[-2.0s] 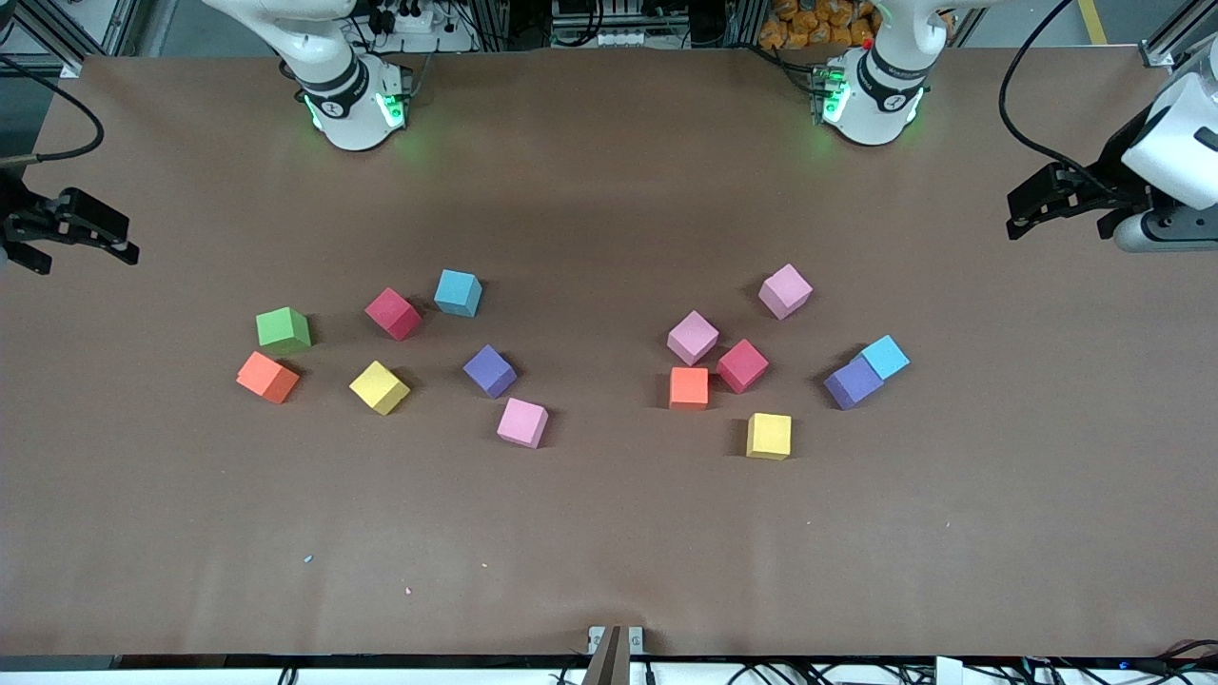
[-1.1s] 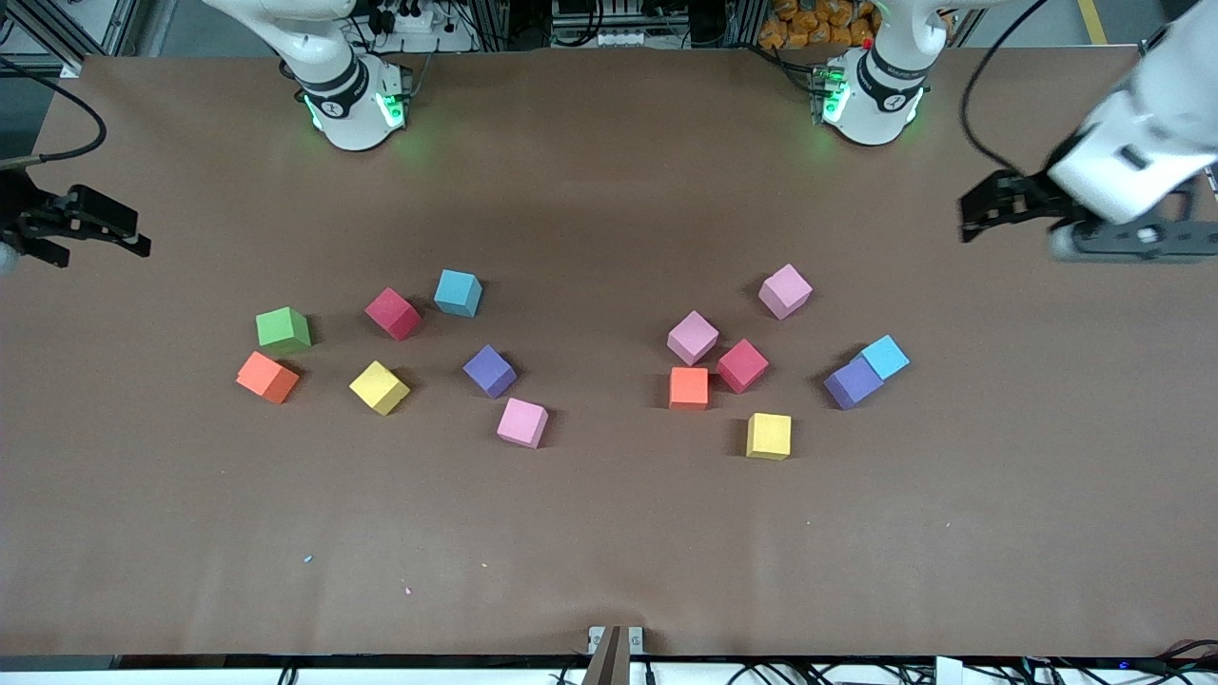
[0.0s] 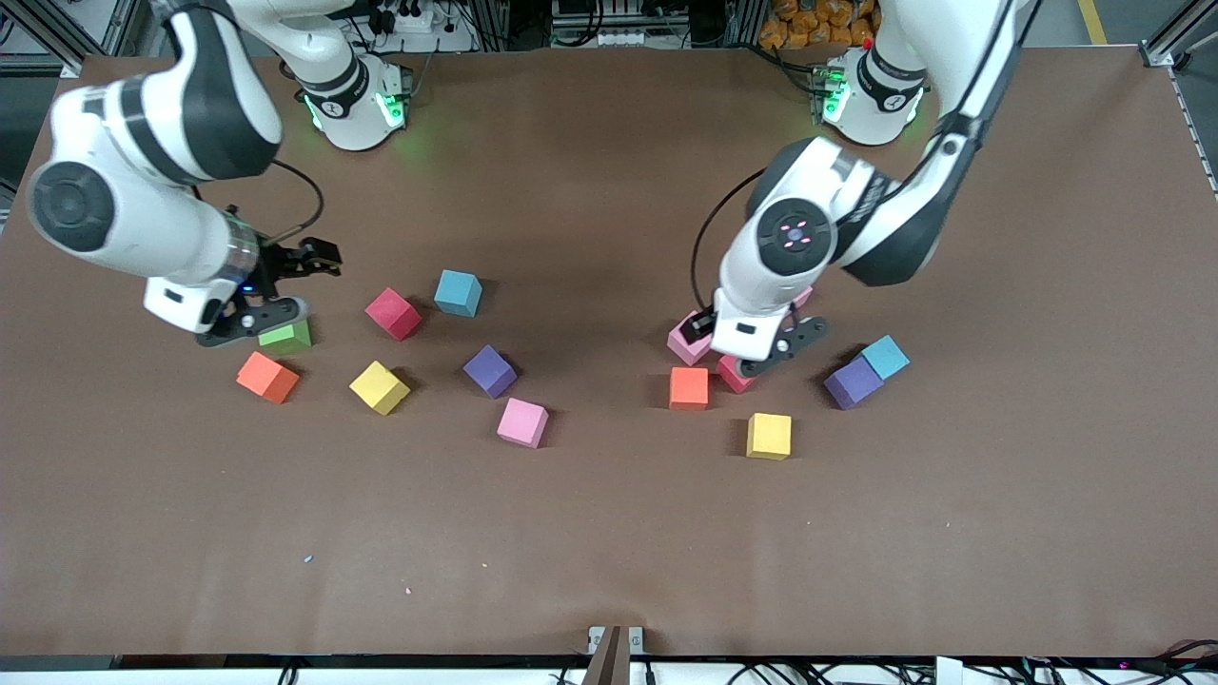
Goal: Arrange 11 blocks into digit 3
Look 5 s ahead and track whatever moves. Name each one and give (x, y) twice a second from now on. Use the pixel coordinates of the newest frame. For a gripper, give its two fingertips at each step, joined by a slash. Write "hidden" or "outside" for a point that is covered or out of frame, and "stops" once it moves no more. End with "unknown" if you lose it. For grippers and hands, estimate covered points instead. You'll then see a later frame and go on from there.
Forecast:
robot's left gripper: (695, 336)/(743, 306) (673, 350)/(713, 318) (676, 348)/(714, 318) (679, 351)/(715, 321) (672, 339)/(699, 323) (612, 287)/(643, 282) (582, 244)/(612, 245) (586, 234)/(616, 235) stops
robot's right gripper: (280, 291)/(337, 270) (357, 293)/(407, 268) (386, 292)/(432, 268) (397, 284)/(446, 281) (409, 283)/(455, 290) (419, 295)/(464, 303) (440, 294)/(484, 303) (440, 295)/(484, 303) (455, 291)/(500, 292) (452, 292)/(496, 281) (461, 286)/(493, 276)

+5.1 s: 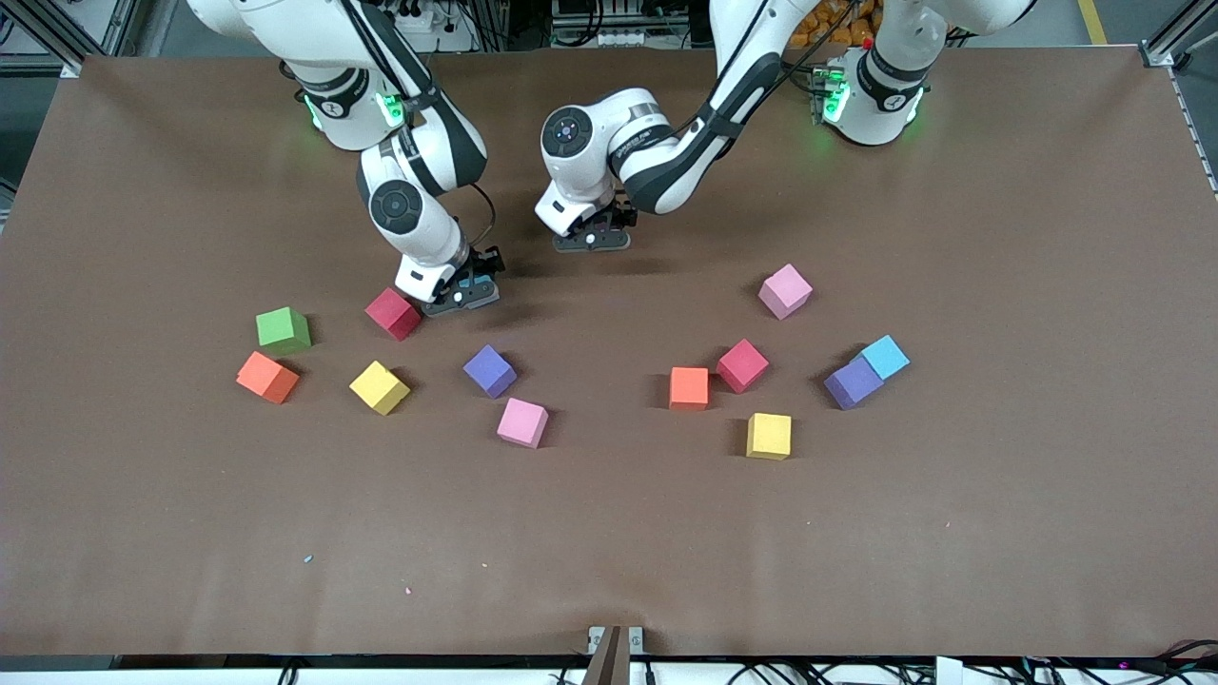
light blue block: (472, 287) (458, 290) (438, 294) (413, 298) (427, 291) (476, 268) (525, 245) (562, 228) stops
robot's left gripper: (588, 232)/(617, 230) (587, 231)/(617, 229) (586, 229)/(616, 229) (575, 223)/(618, 223) (577, 222)/(626, 220) (658, 284)/(709, 267) (717, 346)/(763, 318) (731, 373)/(775, 343) (727, 385)/(768, 355) stops
robot's right gripper: (462, 287)/(491, 277) (437, 291)/(463, 277) (414, 297)/(438, 279) (390, 308)/(411, 285) (407, 303)/(425, 278) (473, 270)/(483, 244) (535, 245)/(537, 221) (546, 246)/(549, 223) (550, 247)/(554, 224) stops

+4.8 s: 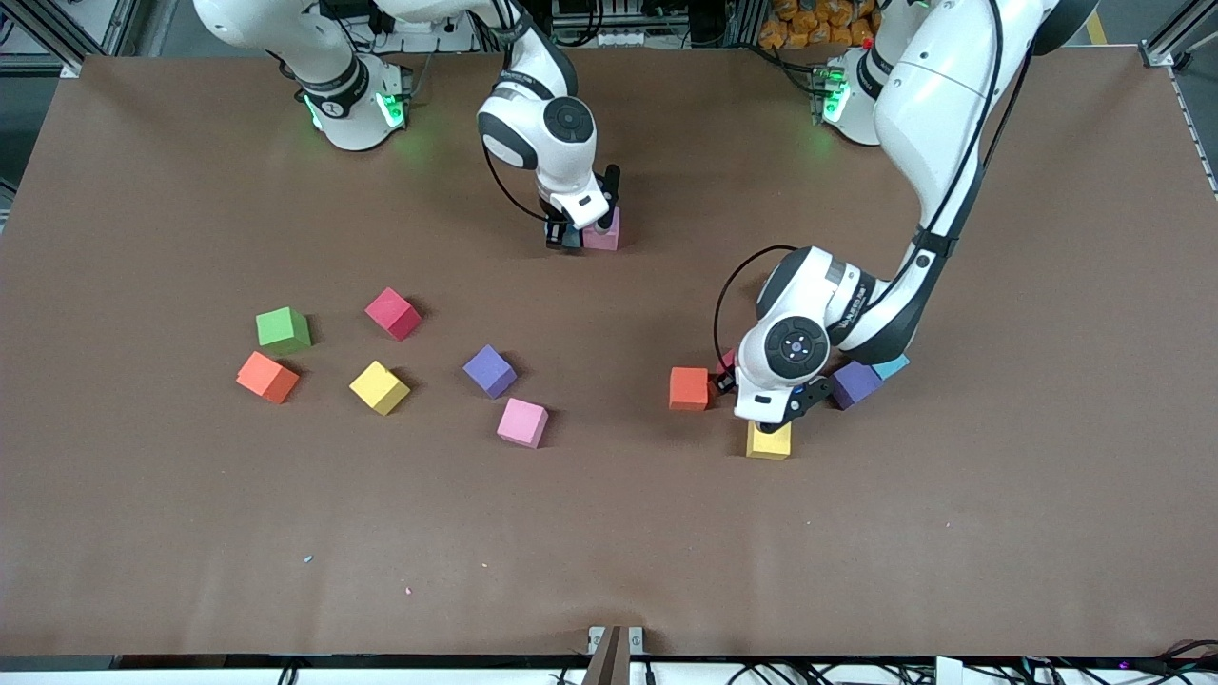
red block: (742, 365) (742, 365) (742, 364) (727, 344) (694, 302) (665, 271) (656, 253) (649, 238) (643, 230) stops
robot's left gripper: (724, 382)/(764, 353) (723, 379)/(763, 351) (731, 375)/(752, 356) (716, 349)/(732, 325) (688, 310)/(697, 284) (655, 276)/(658, 250) (656, 267)/(655, 241) (645, 249)/(645, 224) (640, 245)/(640, 221) stops
robot's right gripper: (555, 243)/(559, 220) (557, 242)/(561, 219) (557, 245)/(562, 215) (546, 239)/(554, 198) (518, 251)/(534, 209) (453, 340)/(488, 298) (445, 386)/(477, 343) (456, 389)/(486, 347) (477, 394)/(506, 352) stops

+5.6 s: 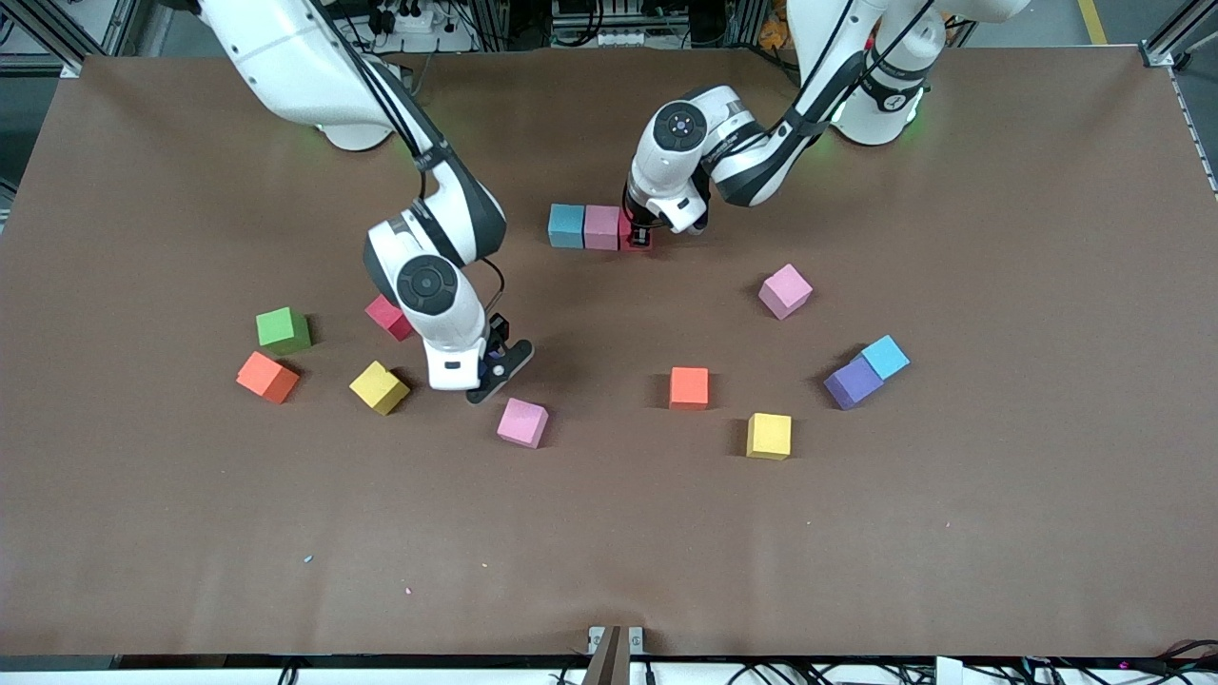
purple block: (485, 362) (480, 353) (505, 339) (529, 309) (546, 286) (552, 271) (556, 263) (560, 258) stops
robot's left gripper: (632, 241)/(634, 217) (632, 241)/(633, 216) (632, 241)/(632, 216) (629, 243)/(630, 205) (626, 246)/(627, 203) (632, 242)/(635, 198) (658, 276)/(665, 228) (717, 332)/(732, 282) (737, 391)/(757, 340) (721, 420)/(749, 374) (677, 397)/(723, 371)
robot's right gripper: (470, 376)/(492, 355) (458, 356)/(489, 351) (496, 334)/(526, 334) (521, 300)/(549, 301) (535, 281)/(563, 283) (544, 269)/(572, 271) (545, 262)/(572, 264) stops

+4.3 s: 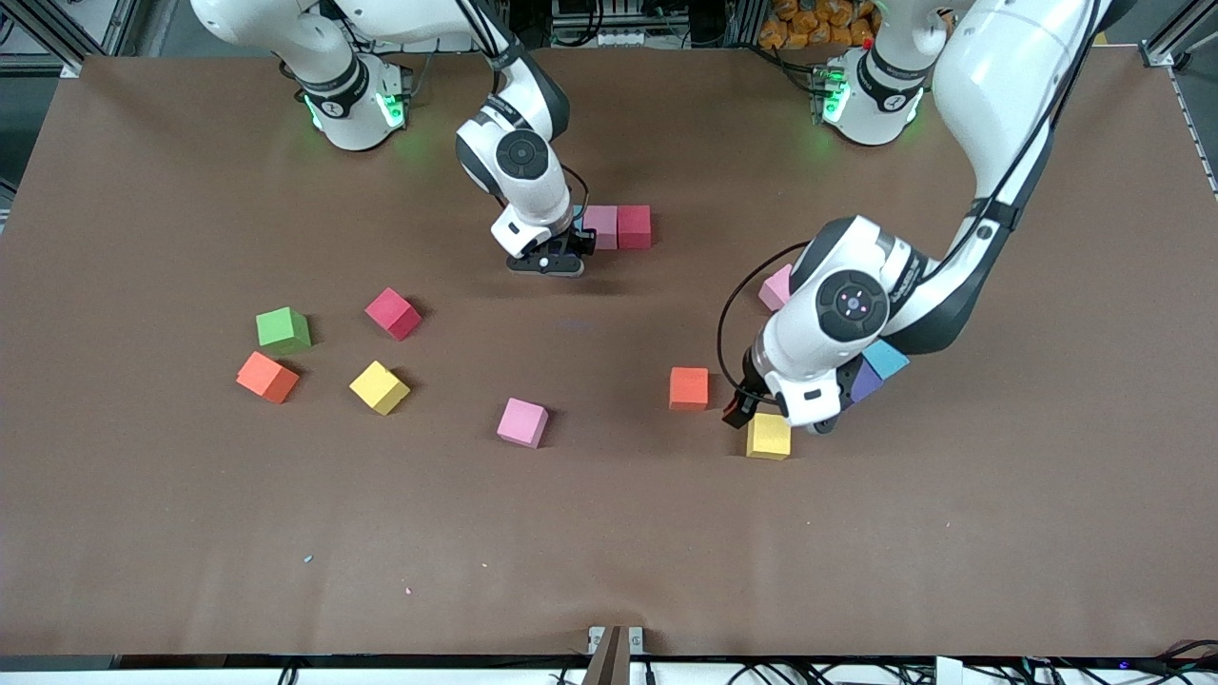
orange block: (689, 388) hidden hidden hidden hidden hidden hidden hidden hidden (690, 369) (683, 363)
robot's left gripper: (731, 414)/(755, 365) (691, 406)/(731, 372) (676, 394)/(727, 380) (667, 397)/(718, 389) (663, 395)/(714, 391) (664, 396)/(707, 393) (673, 398)/(703, 396) (679, 411)/(708, 405) (689, 401)/(716, 387) (690, 386)/(709, 361) (681, 376)/(694, 348)
robot's right gripper: (551, 258)/(577, 258) (551, 256)/(578, 256) (551, 256)/(578, 256) (551, 256)/(578, 256) (538, 255)/(581, 256) (537, 253)/(583, 254) (529, 249)/(576, 251) (500, 279)/(549, 286) (461, 334)/(511, 344) (486, 389)/(537, 398) (463, 429)/(516, 435)

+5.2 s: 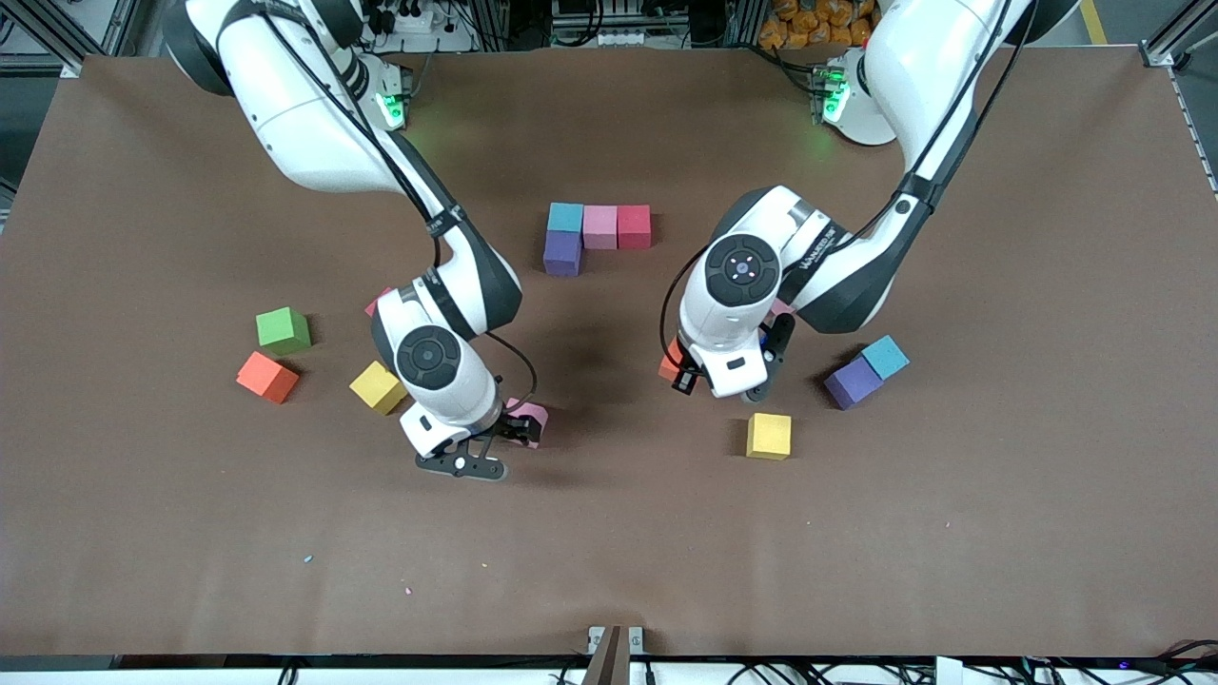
orange block: (683, 363) (698, 372) (711, 378) (719, 382) (727, 384) (730, 386) (733, 388) (733, 388) (730, 385) (726, 382) (716, 376)
pink block: (521, 422) (521, 422) (521, 428) (533, 408) (545, 386) (549, 350) (554, 314) (558, 295) (560, 290) stops
robot's left gripper: (686, 379)/(698, 351) (703, 388)/(714, 359) (717, 396)/(727, 366) (726, 401)/(737, 371) (735, 405)/(745, 374) (741, 407)/(751, 376) (741, 407)/(751, 376) (740, 407)/(751, 376) (736, 404)/(747, 374) (732, 402)/(743, 371) (726, 398)/(737, 368)
robot's right gripper: (472, 433)/(524, 440) (495, 428)/(544, 440) (503, 417)/(550, 427) (511, 417)/(542, 423) (533, 370)/(563, 374) (532, 309)/(561, 310) (538, 298)/(566, 297) (546, 290)/(573, 290) stops

